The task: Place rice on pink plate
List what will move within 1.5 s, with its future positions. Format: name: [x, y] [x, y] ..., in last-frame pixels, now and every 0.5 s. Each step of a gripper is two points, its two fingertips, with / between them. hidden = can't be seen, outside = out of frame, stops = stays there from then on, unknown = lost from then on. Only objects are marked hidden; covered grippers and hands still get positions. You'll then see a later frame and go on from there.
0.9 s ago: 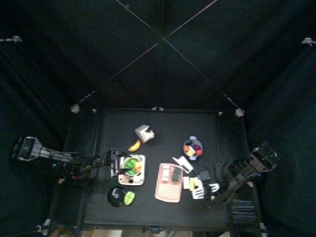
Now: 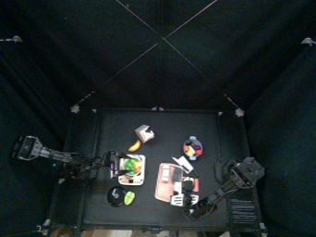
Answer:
right gripper: [179, 181]/[191, 181] [176, 182]/[187, 184] stops

